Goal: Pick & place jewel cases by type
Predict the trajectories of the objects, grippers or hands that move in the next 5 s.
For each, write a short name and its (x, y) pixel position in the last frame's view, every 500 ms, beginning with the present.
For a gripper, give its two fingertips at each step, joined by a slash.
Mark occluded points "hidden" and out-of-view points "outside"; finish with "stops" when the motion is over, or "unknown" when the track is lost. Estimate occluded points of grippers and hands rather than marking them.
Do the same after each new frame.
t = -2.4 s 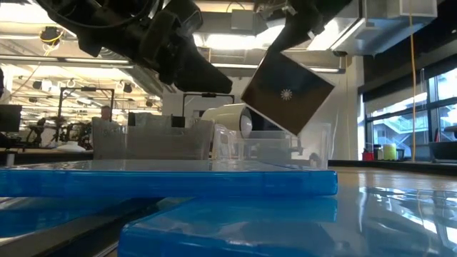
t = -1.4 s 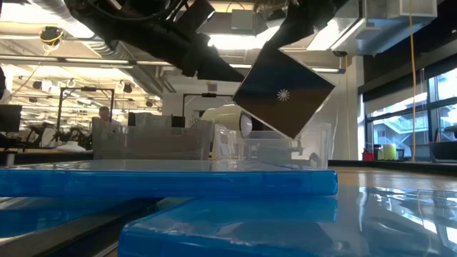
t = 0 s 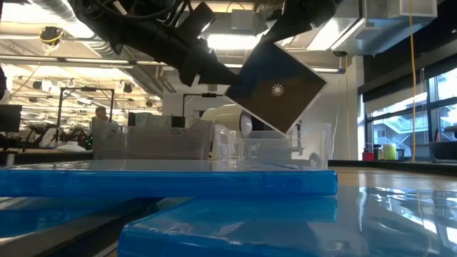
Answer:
black jewel case with white sun logo: (276, 86) (276, 89) (272, 99) (270, 105) (273, 115) (277, 133) (280, 137) (281, 138) (276, 147) (270, 158) (270, 158)
robot's left gripper: (241, 80)/(242, 81) (240, 79)/(240, 81) (242, 78)/(240, 82) (242, 79)/(240, 83) (247, 93)/(246, 96) (253, 110)/(250, 114) (254, 108)/(250, 113) (257, 90)/(254, 98) (251, 54)/(252, 63) (265, 59)/(267, 63) (227, 35)/(219, 23)
robot's right gripper: (262, 35)/(262, 35) outside outside outside outside (287, 12)/(285, 15) (286, 13)/(285, 16) (287, 14)/(286, 16) (288, 16)/(287, 18) (293, 16)/(290, 20) (285, 60)/(281, 61)

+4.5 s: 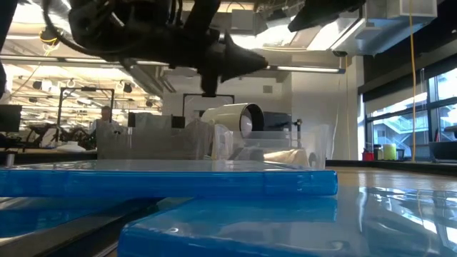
blue Blu-ray case: (164, 177) (164, 177) (164, 177) (164, 177) (164, 177) (164, 177) (164, 177) (169, 177) (181, 179) (181, 178) (179, 175)
robot's left gripper: (265, 59)/(267, 63) (227, 35)/(219, 23) (177, 19)/(159, 0) (167, 46)/(144, 37) (180, 73)/(163, 68) (129, 122)/(108, 120) (86, 141)/(76, 142) (81, 193)/(81, 194) (120, 180)/(119, 181) (129, 179)/(128, 179) (131, 178)/(130, 178)
robot's right gripper: (293, 16)/(290, 20) (285, 60)/(281, 61) (260, 80)/(260, 89) (276, 103)/(279, 114) (284, 112)/(293, 139) (284, 128)/(304, 164) (267, 133)/(288, 173) (264, 133)/(287, 173) (266, 131)/(289, 173) (289, 127)/(297, 155) (299, 114)/(301, 134)

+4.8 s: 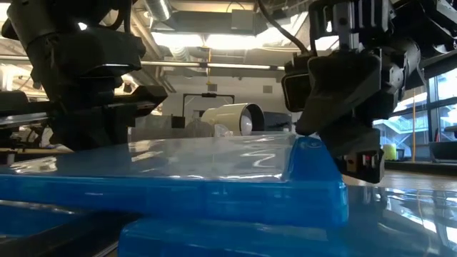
black jewel case with white sun logo: hidden hidden (270, 158) (270, 158) (270, 158) (271, 158) (279, 158) (290, 158) stops
blue Blu-ray case: (179, 177) (179, 171) (150, 120) (158, 92) (174, 79) (175, 86) (178, 105) (179, 131) (172, 138) (165, 146) (163, 148)
gray plastic bin: (155, 145) hidden (155, 145) (155, 145) (157, 145) (163, 146) (168, 146) (175, 146) (171, 147) (167, 147) (166, 147)
clear plastic bin: (271, 150) hidden (271, 150) (271, 150) (272, 150) (273, 150) (280, 150) (290, 151) stops
robot's left gripper: (131, 178)/(131, 178) (118, 178)/(116, 179) (83, 111)/(81, 111) outside (17, 54)/(14, 53) (23, 52)/(20, 51) (27, 50)/(23, 49) (36, 53)/(34, 52) (45, 54)/(43, 53) (106, 40)/(104, 39) (126, 28)/(125, 27)
robot's right gripper: (301, 117)/(305, 143) (299, 109)/(300, 123) (268, 64)/(268, 77) (239, 25)/(238, 34) (224, 60)/(224, 63) (212, 34)/(213, 37) (217, 85)/(217, 86) (216, 95)/(217, 98) (213, 94)/(214, 98) (214, 93)/(216, 99) (232, 41)/(232, 48)

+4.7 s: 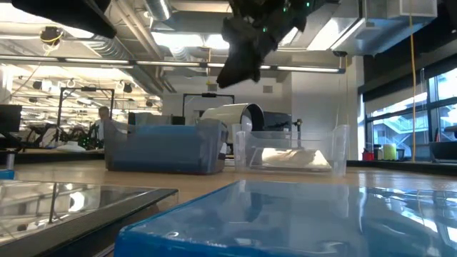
blue Blu-ray case: (163, 148) (163, 148) (163, 148) (163, 148) (163, 148) (163, 148) (163, 148) (163, 148) (163, 148) (165, 147) (173, 144)
blue Blu-ray case: (307, 223) (307, 223) (307, 223) (307, 223) (307, 223) (307, 223) (289, 222) (271, 221) (263, 221) stops
clear jewel case: hidden hidden hidden hidden hidden hidden hidden (422, 187) (414, 186) stops
gray plastic bin: (166, 147) (166, 147) (166, 147) (166, 147) (166, 147) (166, 147) (166, 147) (166, 147) (166, 147) (167, 146) (174, 143)
jewel case with black spine: (61, 214) (61, 214) (61, 214) (61, 214) (61, 214) (61, 214) (54, 213) (46, 212) (43, 211) stops
robot's left gripper: (116, 33)/(115, 33) (145, 34)/(144, 34) (201, 91)/(188, 96) (234, 98)/(219, 103) (240, 102)/(229, 107) (240, 102)/(229, 107) (239, 102)/(229, 107) (234, 111)/(223, 117) (240, 102)/(228, 109) (260, 115)/(253, 117) (287, 137)/(286, 144)
robot's right gripper: (217, 76)/(219, 81) (256, 32)/(254, 43) (318, 47)/(316, 61) outside outside outside outside/(441, 173) (365, 168)/(348, 161) (347, 140)/(331, 138) outside/(455, 105) outside

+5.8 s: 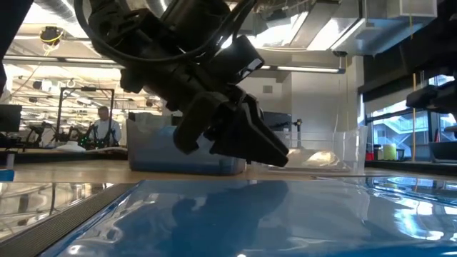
blue Blu-ray case: (260, 221) (260, 221) (260, 221) (235, 221) (219, 222) stops
clear jewel case: (411, 186) (411, 186) (411, 186) (392, 186) (376, 186) (373, 186) stops
jewel case with black spine: (41, 211) (41, 211) (41, 211) (24, 204) (13, 199) stops
robot's left gripper: (288, 151)/(287, 159) (286, 156)/(285, 162) (284, 158)/(283, 165) (283, 159)/(282, 166) (282, 160)/(281, 168) (276, 158)/(273, 166) (231, 106)/(218, 102) (233, 158)/(227, 155) (250, 180)/(250, 185) (257, 178)/(258, 183) (258, 178)/(258, 183)
robot's right gripper: outside outside (451, 186)/(429, 182) (398, 179)/(382, 176) (356, 171)/(344, 168) (354, 134)/(342, 134) (418, 88)/(400, 95) (405, 40)/(385, 56) (432, 97)/(410, 104) (414, 136)/(391, 140) outside/(448, 148)

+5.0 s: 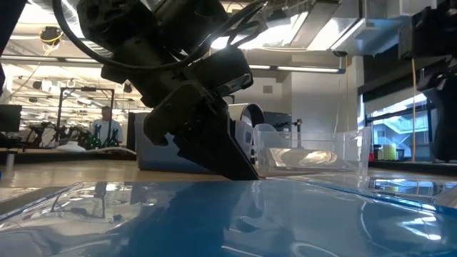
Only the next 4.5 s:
clear jewel case: (373, 186) (373, 186) (371, 186) (369, 184) (367, 183) (368, 178) (371, 166) (378, 146) (377, 135) (372, 129)
robot's left gripper: (258, 178)/(258, 183) (258, 178)/(259, 183) (268, 181)/(269, 180) (275, 177)/(275, 179) (279, 165)/(277, 168) (282, 152)/(278, 154) (291, 122)/(287, 121) (310, 88)/(303, 93) (317, 72)/(307, 89) (319, 66)/(308, 93)
robot's right gripper: outside/(448, 148) outside/(447, 184) (445, 192)/(408, 182) (442, 192)/(406, 182) (440, 192)/(405, 181) (440, 192)/(405, 181) (441, 192)/(404, 181) (439, 192)/(403, 180) (436, 191)/(400, 179) (431, 189)/(397, 178)

